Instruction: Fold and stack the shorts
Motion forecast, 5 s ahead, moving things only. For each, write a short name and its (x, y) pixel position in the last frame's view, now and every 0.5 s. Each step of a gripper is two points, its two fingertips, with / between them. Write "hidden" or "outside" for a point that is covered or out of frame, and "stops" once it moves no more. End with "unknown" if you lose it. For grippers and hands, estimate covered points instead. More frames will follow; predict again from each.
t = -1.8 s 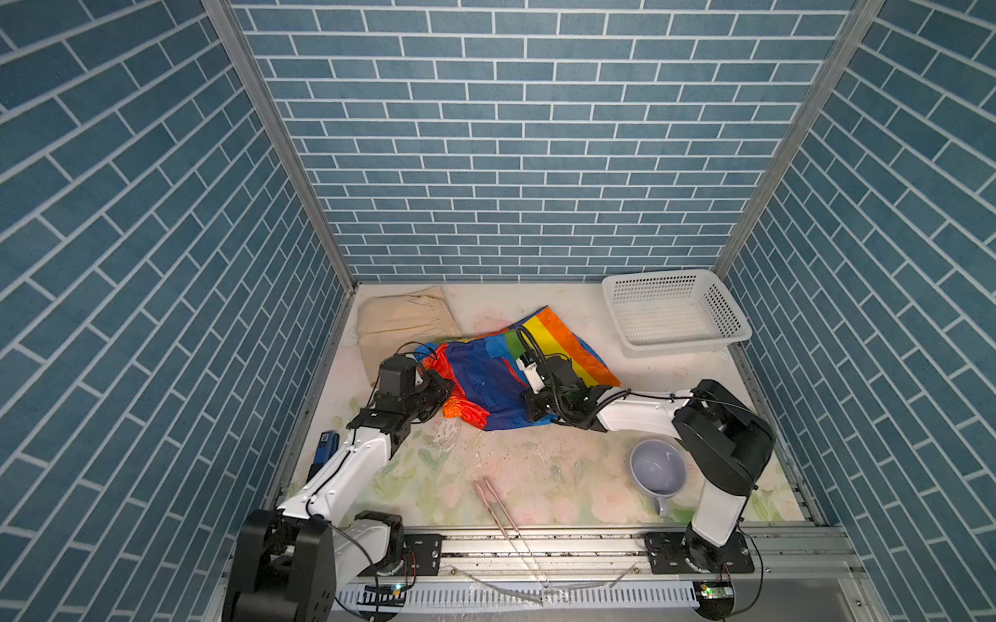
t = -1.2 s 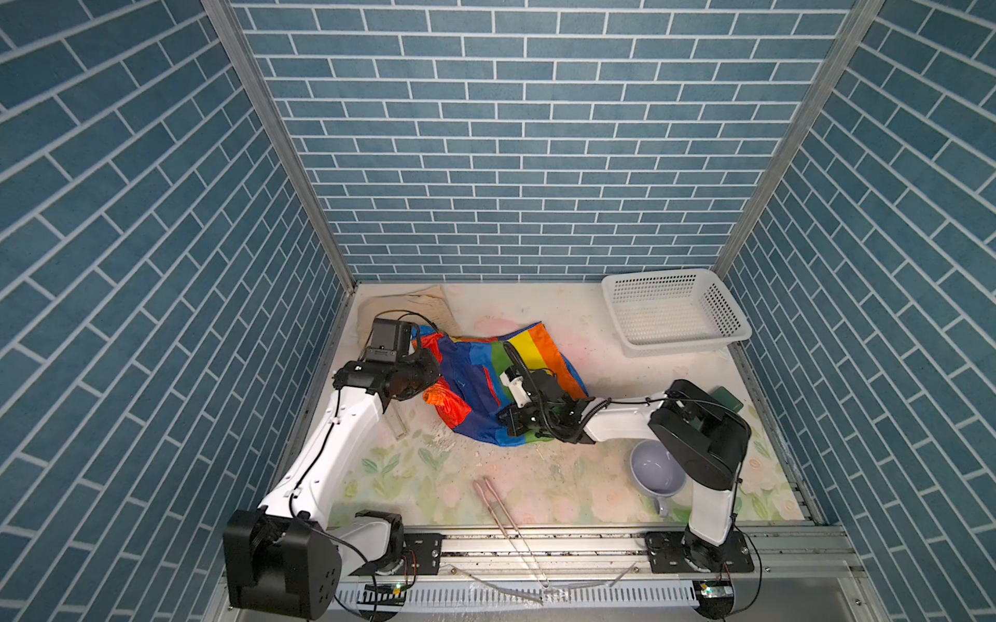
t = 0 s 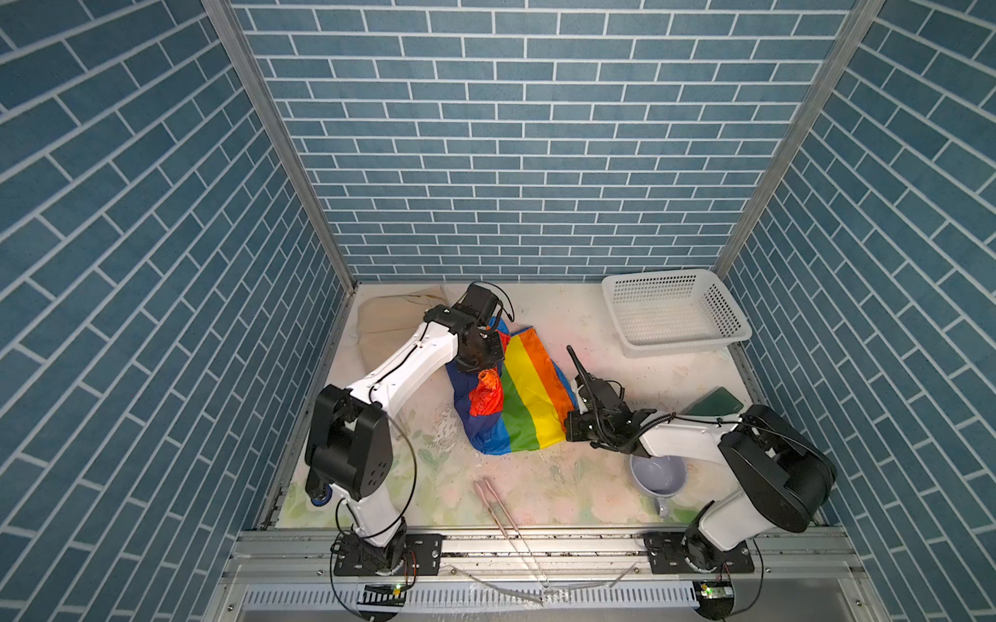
robot's left gripper: (493, 364)/(495, 363) (518, 371)/(521, 369) (524, 374)/(548, 359) (535, 327)/(558, 311) (490, 371)/(509, 359) (489, 370)/(506, 359) (481, 354)/(498, 342) (473, 358)/(489, 346) (473, 353)/(490, 339) (444, 372)/(462, 360) (462, 409)/(483, 396)
robot's right gripper: (566, 423)/(567, 423) (572, 422)/(572, 422) (574, 425)/(574, 425) (574, 397)/(575, 397) (523, 383)/(523, 383) (541, 401)/(542, 401) (508, 387)/(508, 387) (500, 435)/(501, 435) (505, 441)/(506, 441) (530, 396)/(531, 396) (570, 388)/(571, 387)

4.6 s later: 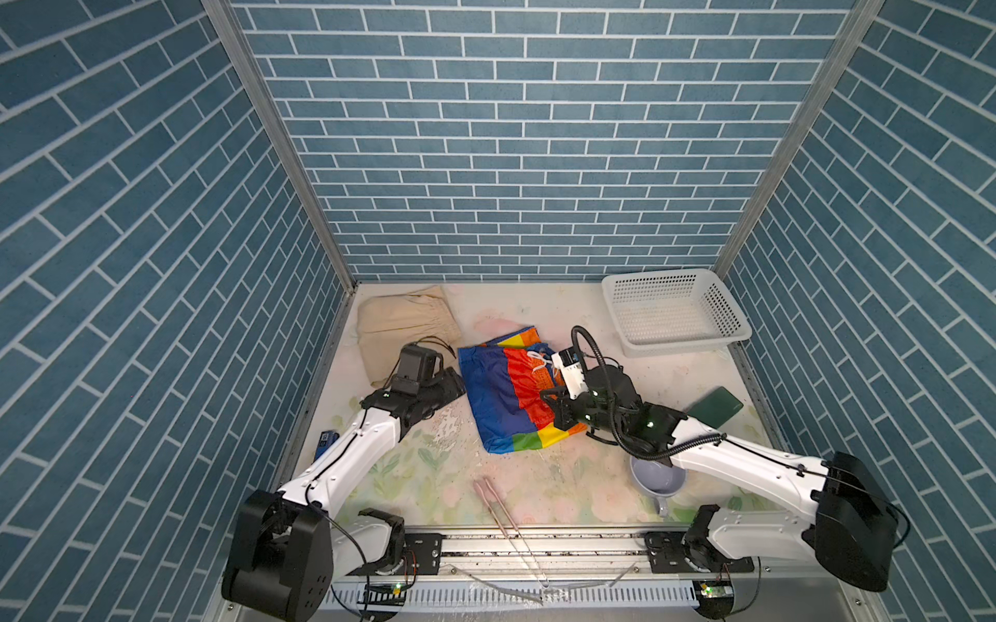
rainbow striped shorts: (520, 392) (520, 392) (526, 371) (533, 351) (499, 317) (480, 310) (459, 312) (441, 317) (424, 321) (419, 326) (417, 329)
robot's left gripper: (443, 394)/(464, 380) (465, 410)/(486, 398) (488, 395)/(489, 395) (504, 334)/(504, 334) (470, 295)/(471, 295) (452, 285)/(452, 285) (431, 288)/(431, 287) (424, 279)/(424, 279) (386, 306)/(386, 305) (382, 332)/(382, 332) (363, 338)/(373, 333)
robot's right gripper: (541, 395)/(542, 394) (572, 389)/(573, 389) (577, 389)/(578, 389) (583, 389)/(584, 389) (581, 392)/(581, 392) (576, 395)/(577, 395) (575, 395)/(576, 395) (573, 394)/(574, 394) (572, 396)/(573, 396) (572, 398)/(573, 398) (569, 405)/(570, 405)

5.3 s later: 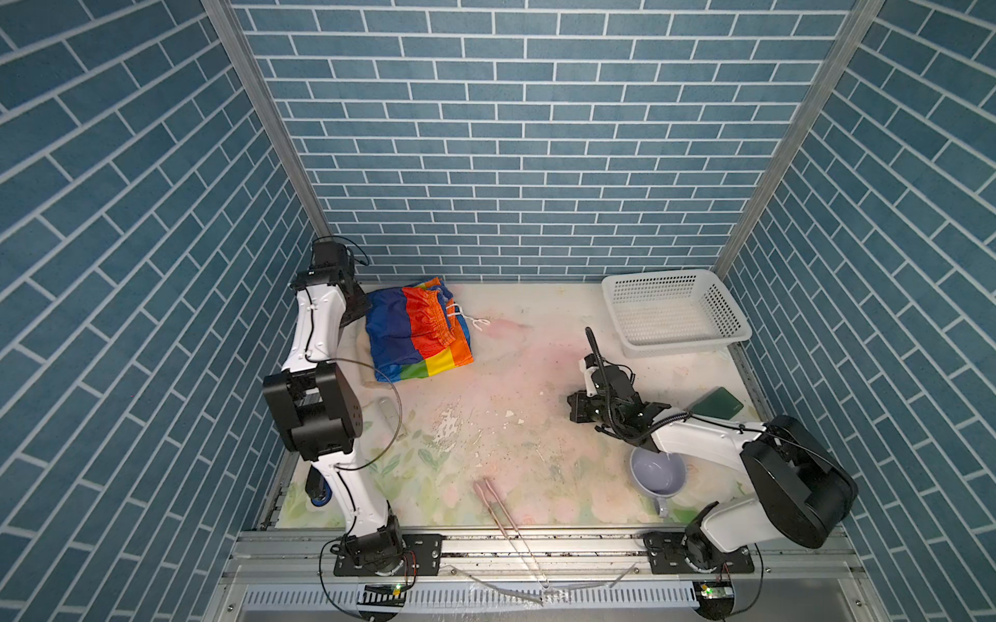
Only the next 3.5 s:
robot's left gripper: (350, 315)/(354, 313) (380, 336)/(380, 336) (375, 330)/(379, 328) (337, 343)/(375, 319) (360, 394)/(396, 377) (358, 397)/(394, 381) (375, 384)/(412, 377) (388, 362)/(424, 361)
robot's right gripper: (569, 399)/(570, 398) (579, 392)/(580, 392) (583, 389)/(592, 389) (626, 368)/(670, 370) (652, 383)/(698, 386) (672, 389)/(715, 395) (677, 364)/(717, 373) (659, 369)/(695, 373)

